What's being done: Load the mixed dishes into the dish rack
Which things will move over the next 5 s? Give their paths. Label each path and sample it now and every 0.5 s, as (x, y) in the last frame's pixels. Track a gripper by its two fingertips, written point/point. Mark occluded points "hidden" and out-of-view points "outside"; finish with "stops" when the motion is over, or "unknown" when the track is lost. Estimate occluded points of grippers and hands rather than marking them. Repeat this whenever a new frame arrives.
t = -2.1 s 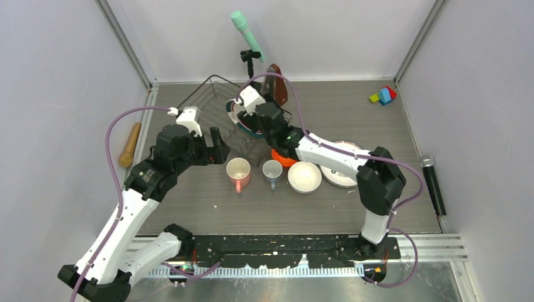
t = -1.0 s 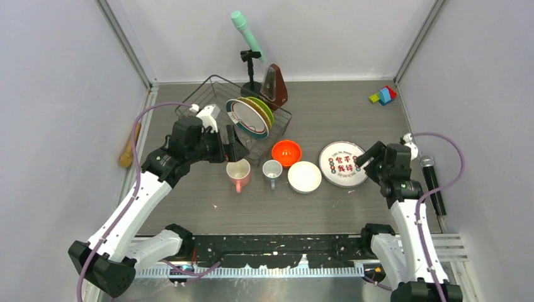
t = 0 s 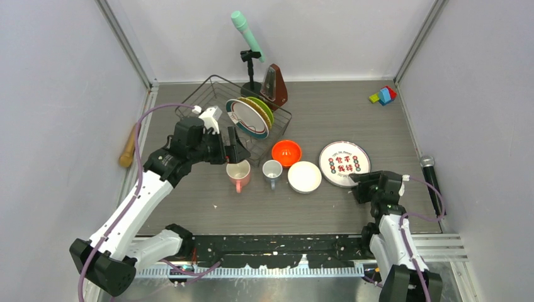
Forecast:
white plate with red characters: (345, 164) (349, 151) (340, 133) (307, 140) (301, 145) (302, 147) (303, 148) (304, 148) (308, 133) (279, 124) (250, 118)
robot's left gripper: (228, 153)/(249, 153) (237, 155)/(256, 153) (259, 146)/(275, 142) (268, 142)/(283, 137) (279, 136)/(280, 136) (279, 139)/(280, 139) (280, 140)/(280, 140) (273, 141)/(284, 137) (232, 138)/(251, 132) (205, 145)/(225, 135) (194, 147)/(214, 137)
robot's right gripper: (351, 176)/(352, 188) (356, 176)/(356, 177) (358, 151)/(358, 152) (331, 153)/(331, 153) (326, 156)/(326, 156) (323, 150)/(330, 156) (324, 149)/(328, 154) (328, 149)/(329, 150) (334, 133)/(335, 133) (302, 116)/(303, 116) (265, 106)/(266, 105)

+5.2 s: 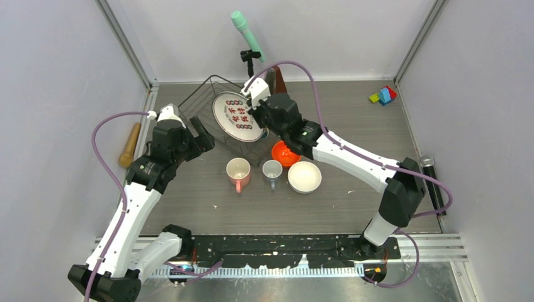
robot's left gripper: (192, 147)/(213, 137) (192, 147)/(213, 137) (192, 147)/(213, 138) (192, 147)/(213, 138) (193, 147)/(214, 138) (195, 148)/(216, 139) (202, 150)/(223, 142) (206, 159)/(225, 151) (210, 168)/(229, 160) (214, 159)/(233, 152) (218, 158)/(237, 153)
robot's right gripper: (253, 106)/(254, 105) (246, 106)/(246, 105) (244, 98)/(245, 97) (247, 108)/(247, 107) (247, 115)/(248, 114) (244, 122)/(257, 110) (252, 116)/(271, 104) (286, 147)/(307, 142) (317, 171)/(335, 171) (315, 180)/(329, 182) (318, 178)/(324, 181)

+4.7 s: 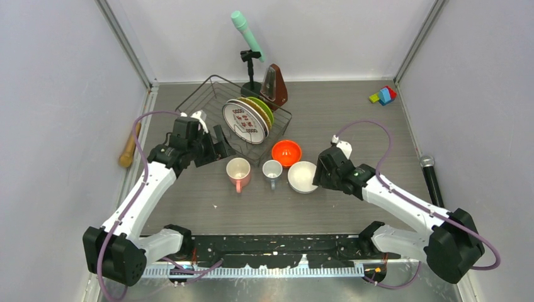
white bowl: (305, 177) (305, 177) (313, 170) (296, 156) (284, 147) (283, 146) (281, 146) (280, 145) (273, 146) (228, 120) (202, 108)
robot's left gripper: (215, 158)/(234, 152) (219, 158)/(238, 153) (231, 155)/(249, 149) (257, 148)/(270, 139) (262, 148)/(274, 138) (264, 148)/(275, 139) (266, 147)/(276, 139) (267, 145)/(276, 138) (262, 149)/(273, 143) (216, 117)/(234, 114) (192, 101)/(213, 105)
robot's right gripper: (315, 179)/(328, 182) (319, 179)/(322, 180) (328, 175)/(329, 176) (308, 155)/(309, 155) (298, 148)/(298, 148) (295, 148)/(296, 149) (294, 147)/(295, 148) (293, 145)/(293, 145) (286, 140)/(299, 143) (294, 136)/(310, 138) (302, 138)/(319, 139)

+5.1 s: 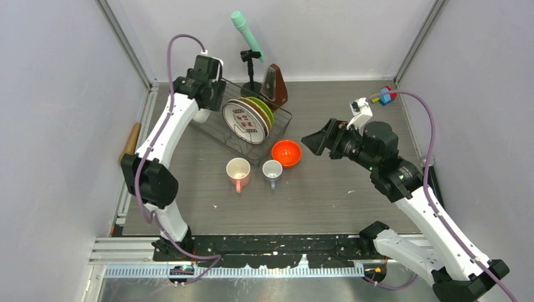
white plate with red characters: (244, 123) (244, 123) (244, 123) (244, 123) (244, 123) (248, 125) (263, 133) stops
white bowl: (200, 108) hidden hidden hidden hidden hidden hidden hidden hidden hidden (226, 127)
gray-blue mug: (272, 172) (272, 172) (272, 172) (272, 172) (272, 172) (275, 176) (292, 201) (298, 207) stops
orange bowl: (286, 153) (286, 153) (286, 153) (286, 153) (286, 153) (289, 154) (306, 162) stops
wire dish rack: (234, 119) (234, 119) (234, 119) (234, 119) (235, 120) (238, 122) (249, 128) stops
teal-rimmed white plate: (248, 118) (248, 118) (248, 118) (248, 118) (248, 119) (252, 121) (265, 128) stops
orange-brown plate: (252, 115) (252, 115) (252, 115) (252, 115) (252, 115) (256, 118) (269, 123) stops
green plate: (256, 113) (256, 113) (256, 113) (256, 113) (256, 113) (260, 115) (272, 120) stops
robot's left gripper: (192, 100)/(212, 105) (197, 97)/(212, 108) (194, 98)/(208, 110) (193, 91)/(208, 103) (194, 92)/(209, 105) (196, 93)/(210, 107) (207, 103)/(218, 118) (217, 110)/(224, 126) (220, 107)/(226, 123) (218, 107)/(226, 128) (214, 109)/(224, 131)
robot's right gripper: (303, 139)/(320, 140) (302, 140)/(319, 141) (294, 137)/(312, 143) (269, 138)/(284, 146) (269, 141)/(277, 146) (279, 144)/(280, 145) (294, 149)/(296, 149) stops

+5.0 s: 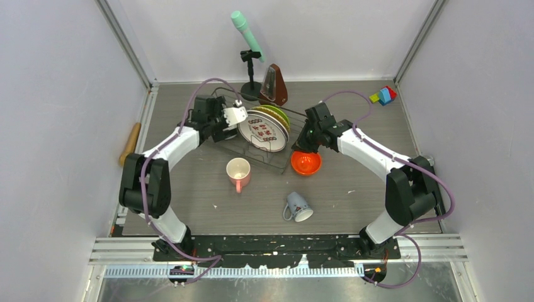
white bowl: (226, 127) (225, 126) (226, 126) (228, 121) (229, 117) stops
gray-blue mug: (298, 207) (298, 207) (298, 207) (298, 207) (298, 207) (298, 207) (298, 207) (298, 207) (298, 207) (287, 188) (271, 171)
robot's left gripper: (214, 109)/(224, 131) (215, 113)/(216, 113) (219, 130)/(219, 130) (220, 131)/(220, 131) (221, 125)/(222, 125) (202, 105)/(221, 109) (202, 126)/(226, 123) (211, 140)/(232, 138) (219, 150)/(238, 148) (238, 158)/(252, 155) (252, 156)/(262, 153)
robot's right gripper: (293, 148)/(295, 149) (293, 148)/(295, 149) (293, 148)/(295, 149) (293, 148)/(294, 149) (288, 142)/(296, 147) (288, 132)/(310, 139) (294, 179)/(318, 178) (291, 205)/(316, 201) (292, 213)/(312, 210) (288, 199)/(306, 194) (264, 175)/(281, 169)

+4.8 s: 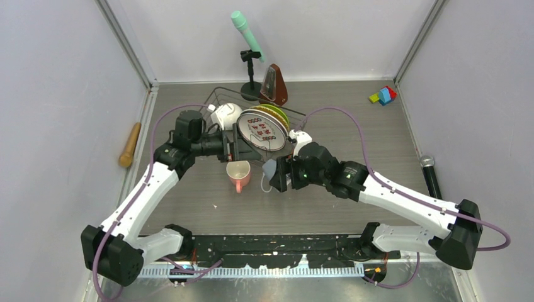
gray-blue mug: (275, 174) (266, 167) (265, 168) (264, 163) (262, 154) (260, 147) (259, 146) (245, 139) (221, 127) (216, 124) (213, 121)
robot's left gripper: (248, 157)/(260, 155) (254, 157)/(264, 153) (253, 156)/(264, 150) (250, 152)/(261, 140) (255, 148)/(263, 130) (256, 150)/(262, 133) (258, 147)/(261, 136) (245, 142)/(251, 133) (207, 125)/(220, 118) (197, 126)/(210, 118) (204, 120)/(217, 112)
robot's right gripper: (272, 182)/(289, 176) (262, 171)/(277, 165) (262, 170)/(277, 164) (270, 168)/(284, 162) (264, 156)/(278, 148) (258, 151)/(271, 143) (257, 149)/(270, 140) (258, 150)/(274, 140) (275, 144)/(295, 137) (296, 142)/(319, 140) (303, 148)/(327, 148)

